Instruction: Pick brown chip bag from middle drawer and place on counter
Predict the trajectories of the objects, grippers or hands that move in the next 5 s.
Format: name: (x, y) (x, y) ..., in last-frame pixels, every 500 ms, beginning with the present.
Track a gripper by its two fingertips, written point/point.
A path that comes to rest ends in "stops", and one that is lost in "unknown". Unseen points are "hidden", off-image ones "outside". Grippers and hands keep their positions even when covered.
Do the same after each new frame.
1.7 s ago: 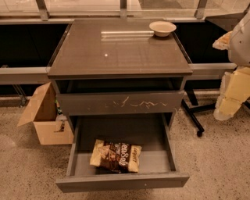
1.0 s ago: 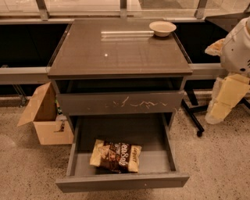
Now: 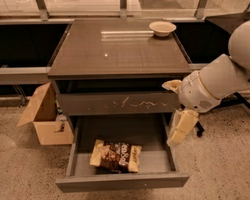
robot gripper: (162, 85)/(170, 145) (155, 98)/(164, 152) (147, 112)/(159, 160) (143, 115)/(153, 159) (138, 118)/(147, 157) (130, 119)/(139, 156) (125, 122)/(132, 157) (121, 127)/(124, 159) (117, 130)/(118, 161) (113, 133)/(112, 162) (107, 139)/(107, 162)

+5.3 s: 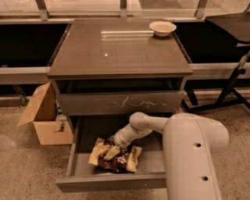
brown chip bag: (115, 155) (119, 153) (123, 149) (127, 145) (127, 141) (127, 134) (129, 121) (131, 115) (139, 102) (143, 88) (141, 72)
robot gripper: (105, 143)/(105, 159) (108, 141)/(109, 152) (113, 138)/(114, 146) (118, 133)/(119, 142) (118, 129)/(119, 138) (117, 122)/(118, 132) (118, 109)/(120, 119) (119, 104)/(121, 114) (126, 89)/(128, 100) (131, 74)/(132, 85) (129, 58)/(130, 69)

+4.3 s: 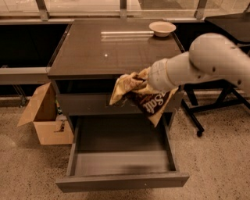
brown chip bag: (144, 93) (142, 78) (140, 62) (134, 46) (130, 37) (126, 37) (122, 38) (119, 39) (117, 40) (114, 33) (118, 32)
robot gripper: (131, 80)/(133, 91) (129, 63)/(131, 74) (128, 46)/(129, 58) (122, 30)/(124, 41) (120, 20)/(121, 31) (116, 21)/(117, 31) (112, 22)/(114, 32) (109, 23)/(111, 32) (109, 20)/(108, 35) (110, 8)/(112, 46) (118, 2)/(117, 45)

